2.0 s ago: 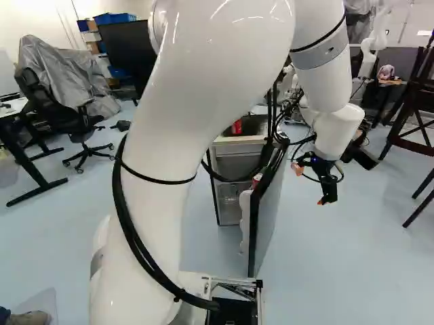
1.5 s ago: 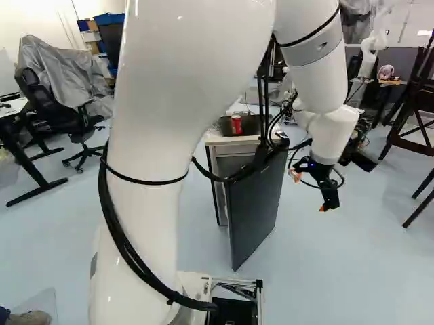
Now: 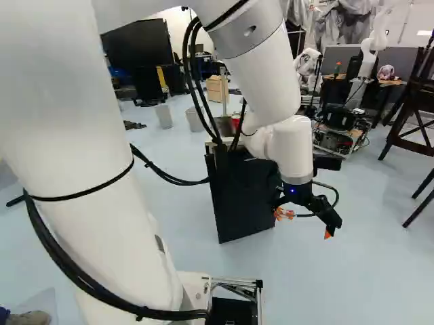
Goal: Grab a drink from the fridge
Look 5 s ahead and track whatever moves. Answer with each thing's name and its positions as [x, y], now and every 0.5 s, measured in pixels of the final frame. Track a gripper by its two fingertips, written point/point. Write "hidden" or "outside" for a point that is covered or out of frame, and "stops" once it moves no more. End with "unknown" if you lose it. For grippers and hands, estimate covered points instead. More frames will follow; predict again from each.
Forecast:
black gripper with orange fingertips: [279, 220]/[326, 238] [273, 223]/[321, 231] [265, 224]/[310, 219] [257, 213]/[297, 202] [251, 204]/[287, 192] [245, 193]/[280, 184] [241, 186]/[275, 179] [241, 185]/[275, 180] [240, 183]/[273, 179] [238, 182]/[271, 177] [237, 180]/[270, 175]

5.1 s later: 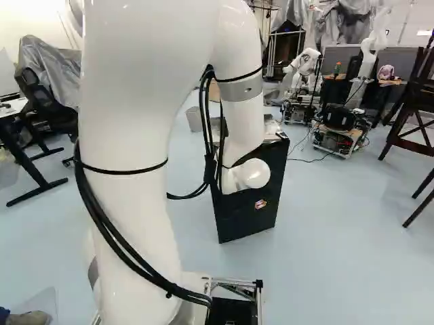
black gripper with orange fingertips: [237, 179]/[269, 175] [235, 176]/[267, 171] [235, 173]/[265, 168] [234, 170]/[264, 166] [234, 168]/[263, 164] [233, 166]/[262, 162] [232, 164]/[262, 160] [232, 163]/[261, 159] [231, 164]/[261, 161] [230, 166]/[260, 162] [227, 166]/[258, 162]

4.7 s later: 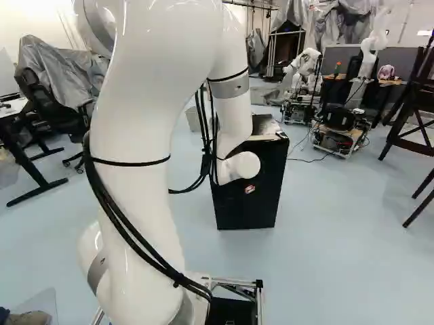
black gripper with orange fingertips: [229, 167]/[260, 163] [226, 165]/[257, 162] [223, 158]/[254, 156] [218, 152]/[250, 151] [216, 147]/[248, 148] [216, 143]/[246, 144] [217, 139]/[246, 141] [218, 135]/[246, 137] [221, 131]/[247, 133] [224, 128]/[248, 130] [229, 126]/[245, 128]

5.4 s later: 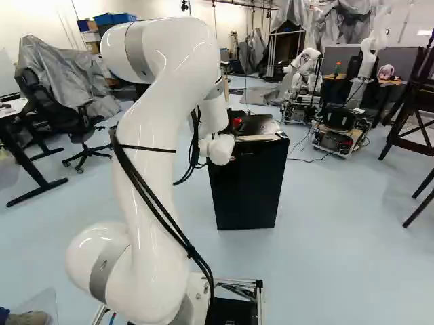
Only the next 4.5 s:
red soda can: [237, 125] [236, 122] [235, 116] [234, 115] [231, 115] [224, 117] [216, 127] [208, 141] [203, 152] [201, 157]
black gripper with orange fingertips: [232, 125]/[243, 127] [231, 123]/[242, 124] [230, 117]/[241, 118] [229, 116]/[240, 117] [226, 116]/[237, 117] [220, 118]/[231, 120] [211, 127]/[223, 129] [202, 140]/[216, 142] [197, 150]/[211, 152] [194, 155]/[209, 157]

